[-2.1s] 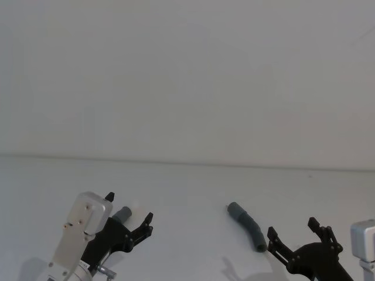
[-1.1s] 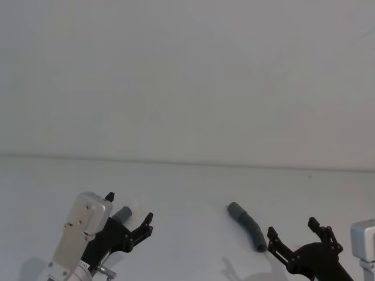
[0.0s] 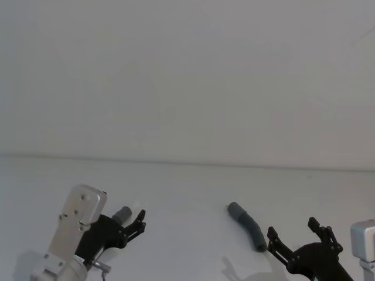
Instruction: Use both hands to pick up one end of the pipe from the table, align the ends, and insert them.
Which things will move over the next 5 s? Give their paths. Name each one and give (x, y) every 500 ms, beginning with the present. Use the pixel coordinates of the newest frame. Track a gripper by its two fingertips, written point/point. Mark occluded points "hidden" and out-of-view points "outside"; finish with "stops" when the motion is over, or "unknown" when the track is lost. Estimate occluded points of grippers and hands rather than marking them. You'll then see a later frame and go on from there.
robot's left gripper: (106, 194)/(143, 213) (84, 193)/(121, 208) (80, 198)/(114, 213) (85, 202)/(117, 217) (90, 204)/(120, 220) (94, 205)/(124, 220) (100, 206)/(129, 219) (104, 208)/(133, 221) (106, 210)/(135, 223) (107, 211)/(135, 224) (110, 211)/(137, 223)

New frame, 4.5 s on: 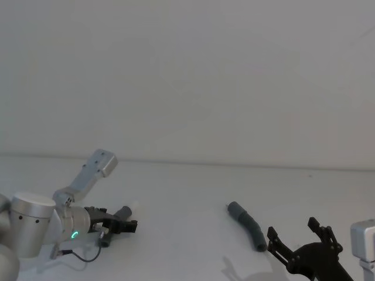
robot's left gripper: (107, 211)/(135, 224) (110, 211)/(137, 223) (117, 213)/(132, 219) stops
robot's right gripper: (269, 229)/(308, 219) (269, 230)/(308, 219) (269, 230)/(308, 219) (269, 230)/(308, 219) (268, 229)/(308, 219) (251, 213)/(290, 204) (232, 205)/(270, 195) (226, 203)/(262, 195) (218, 206)/(252, 195) (217, 216)/(248, 200) (223, 223)/(253, 207)

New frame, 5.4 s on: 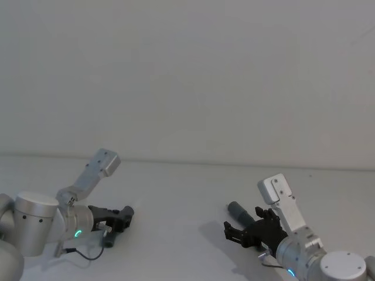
gray pipe with white connector: (121, 223) (121, 223) (121, 223) (121, 223) (121, 223) (121, 223) (122, 221) (126, 207) (134, 190) (144, 183) (158, 185)
robot's left gripper: (120, 214)/(129, 218) (120, 214)/(129, 218) (120, 214)/(129, 218) (120, 214)/(129, 218) (120, 214)/(129, 218) (120, 214)/(129, 218) (120, 213)/(129, 217) (128, 198)/(137, 203) (138, 180)/(145, 188) (151, 173)/(155, 183) (167, 177)/(170, 188)
robot's right gripper: (225, 225)/(255, 209) (225, 220)/(254, 204) (229, 219)/(257, 206) (231, 227)/(259, 214) (234, 228)/(255, 219) (242, 226)/(250, 223) stops

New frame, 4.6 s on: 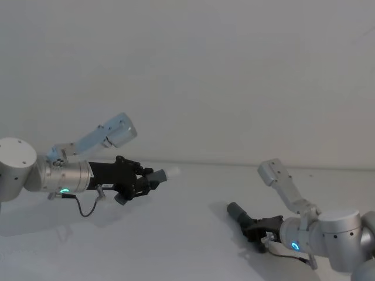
gray pipe with white connector: (146, 182) (161, 186) (173, 194) (176, 199) (179, 200) (179, 208) (175, 203) (180, 194) (182, 198) (178, 200) (178, 200)
gray corrugated pipe: (248, 226) (249, 225) (264, 217) (272, 221) (276, 225) (276, 214) (274, 210) (268, 214) (265, 215) (268, 212) (269, 211)
robot's left gripper: (154, 173)/(158, 183) (170, 178)/(172, 189) (183, 187)/(182, 199) (186, 191)/(185, 204) (189, 193)/(187, 206) (189, 202)/(187, 215) (186, 197)/(184, 209) (190, 187)/(190, 200) (191, 190)/(192, 204) (186, 193)/(188, 206) (184, 193)/(185, 207)
robot's right gripper: (242, 227)/(249, 224) (241, 226)/(248, 222) (256, 218)/(261, 213) (265, 224)/(269, 218) (270, 230)/(273, 222) (269, 218)/(272, 210) (267, 214)/(270, 206) (261, 217)/(265, 209) (258, 219)/(261, 211) (261, 216)/(265, 208) (263, 214)/(267, 206)

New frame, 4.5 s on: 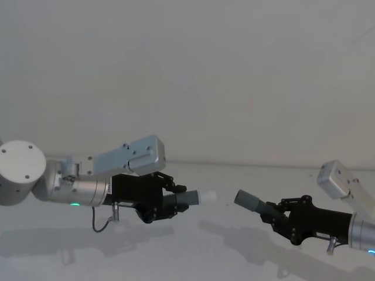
gray pipe with white connector: (178, 200) (178, 200) (179, 200) (179, 200) (180, 201) (182, 205) (184, 205) (187, 203) (192, 206) (197, 207) (200, 204)
gray corrugated pipe: (268, 212) (269, 211) (270, 210) (272, 211) (276, 214) (279, 212) (283, 218) (282, 229) (281, 229) stops
robot's left gripper: (186, 193)/(188, 206) (184, 193)/(185, 207) (184, 193)/(186, 207) (188, 192)/(189, 206) (189, 193)/(190, 208) (192, 198)/(192, 212) (194, 198)/(194, 213) (197, 195)/(197, 210) (203, 199)/(202, 213) (208, 199)/(206, 214) (211, 196)/(210, 211)
robot's right gripper: (261, 216)/(265, 208) (263, 214)/(267, 206) (264, 213)/(267, 205) (265, 214)/(269, 206) (269, 219)/(272, 210) (272, 217)/(276, 207) (277, 222)/(280, 213) (274, 235)/(277, 225) (273, 235)/(276, 225) stops

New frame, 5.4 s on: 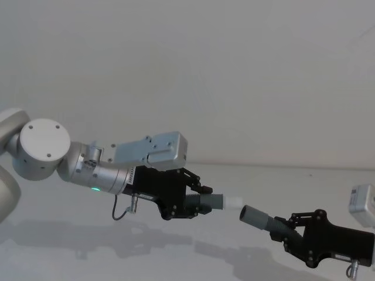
robot's right gripper: (270, 234)/(273, 223) (270, 230)/(273, 220) (270, 228)/(273, 218) (269, 225)/(272, 215) (270, 226)/(272, 215) (272, 235)/(274, 223) (273, 240)/(275, 228) (273, 241)/(275, 229) (275, 236)/(277, 224) (274, 233)/(276, 222) (272, 231)/(274, 220)

